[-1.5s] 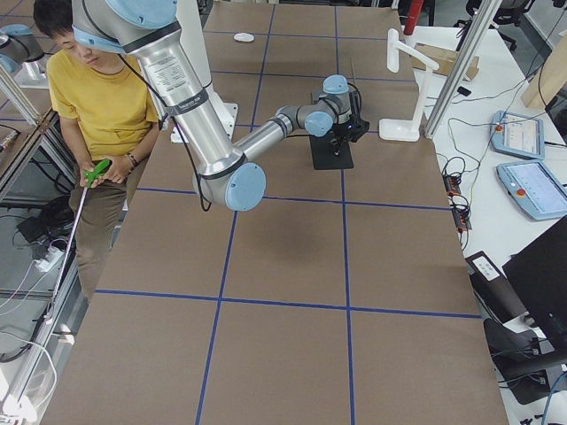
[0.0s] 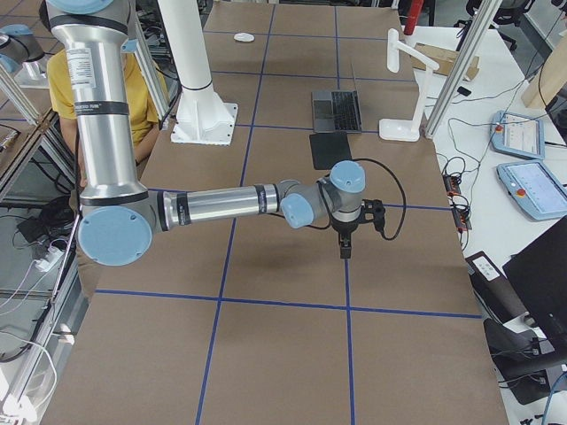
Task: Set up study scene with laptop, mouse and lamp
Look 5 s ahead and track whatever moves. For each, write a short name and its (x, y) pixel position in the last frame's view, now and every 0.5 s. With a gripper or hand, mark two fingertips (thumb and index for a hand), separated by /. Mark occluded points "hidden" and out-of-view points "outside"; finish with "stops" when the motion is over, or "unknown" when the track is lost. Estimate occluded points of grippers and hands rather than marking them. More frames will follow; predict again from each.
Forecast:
robot's left gripper: (296, 4)/(292, 6) (286, 14)/(282, 20) (269, 19)/(266, 25) (259, 22)/(255, 28) (253, 26)/(249, 33) (248, 28)/(243, 36) (246, 32)/(241, 39) (246, 34)/(240, 41) stops
robot's right gripper: (339, 236)/(342, 262) (327, 252)/(329, 279) (325, 255)/(327, 282) stops

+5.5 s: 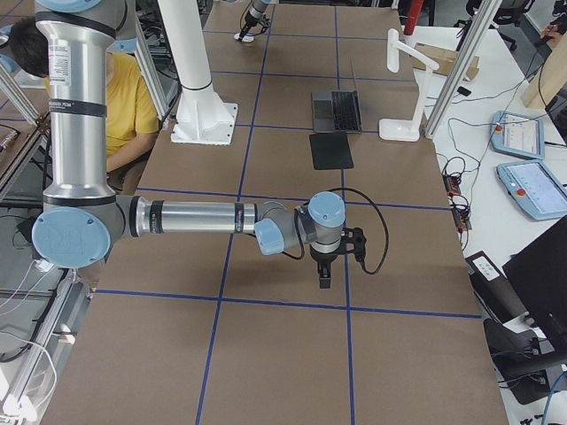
white computer mouse: (244, 37) (243, 39) (244, 41) (249, 45) (261, 53) (274, 63) (290, 79) (308, 103) (324, 122) (330, 129) (331, 133)
robot's left gripper: (243, 37)/(239, 42) (242, 39)/(238, 43) (242, 41)/(238, 45) (247, 46)/(245, 50) (259, 54)/(258, 58) (274, 66)/(274, 71) (289, 81)/(289, 87) (304, 101)/(306, 109) (319, 122)/(321, 131) (327, 130)/(329, 138) (325, 132)/(327, 142)
robot's right gripper: (322, 257)/(324, 284) (323, 256)/(325, 283) (322, 257)/(324, 284) (322, 257)/(323, 285) (321, 259)/(323, 286) (320, 261)/(321, 288) (310, 275)/(311, 304) (301, 284)/(303, 314) stops

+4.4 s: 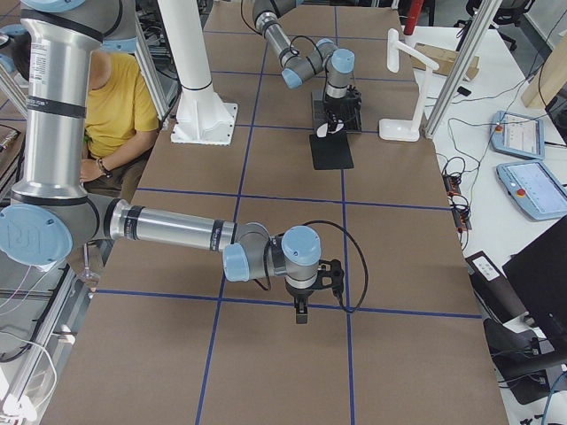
hand on the right: (76, 166)/(73, 179) (77, 164)/(74, 178) (78, 163)/(76, 177) (79, 155)/(77, 168) (82, 140)/(78, 151) (85, 127)/(80, 135) outside outside outside outside outside
robot's left gripper: (326, 129)/(329, 137) (325, 132)/(327, 142) (325, 129)/(328, 142) (325, 114)/(327, 125) (325, 76)/(324, 85) (331, 40)/(326, 49) (333, 11)/(326, 19) outside/(317, 4) stops
robot's right gripper: (300, 287)/(301, 317) (300, 287)/(301, 317) (300, 288)/(302, 318) (298, 292)/(299, 323) (299, 291)/(300, 322) (299, 291)/(300, 321) (302, 288)/(304, 318) (319, 274)/(321, 304) (329, 261)/(330, 291) (327, 264)/(329, 295) (326, 265)/(327, 296)

